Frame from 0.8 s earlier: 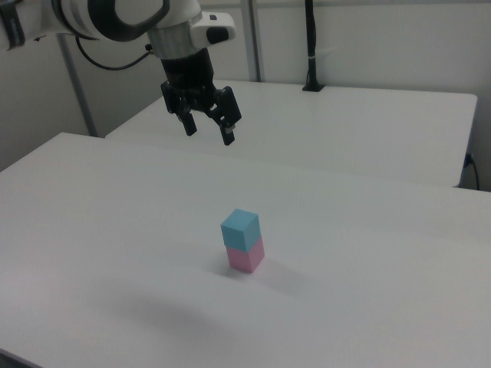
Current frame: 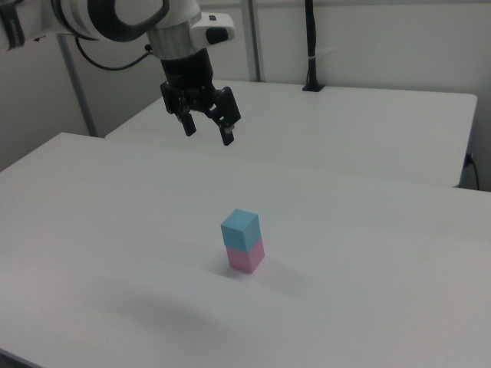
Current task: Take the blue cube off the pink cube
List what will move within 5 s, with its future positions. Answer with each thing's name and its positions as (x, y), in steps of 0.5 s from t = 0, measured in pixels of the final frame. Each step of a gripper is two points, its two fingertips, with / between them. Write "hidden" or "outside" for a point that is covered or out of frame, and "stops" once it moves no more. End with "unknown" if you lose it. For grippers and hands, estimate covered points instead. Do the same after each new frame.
blue cube: (241, 230) (241, 230) (241, 230) (241, 230) (241, 230) (248, 229) (276, 223) (303, 218) (319, 226) (329, 236) (331, 240)
gripper: (227, 142)/(193, 134) (227, 142)/(192, 134) (223, 155)/(183, 149) (235, 188)/(195, 185) (252, 222)/(217, 217) (244, 232)/(211, 226) (245, 236)/(225, 232) (298, 226)/(276, 221) (337, 240)/(315, 236) (340, 246)/(310, 243) (347, 226)/(310, 220)

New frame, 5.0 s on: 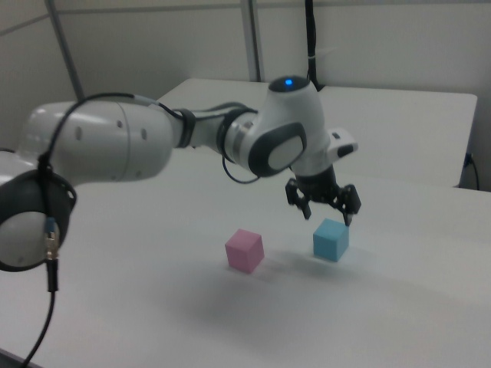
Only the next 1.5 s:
gripper: (347, 224)/(309, 218) (265, 167)/(232, 153) (185, 156)/(154, 145) (198, 161)/(164, 155)

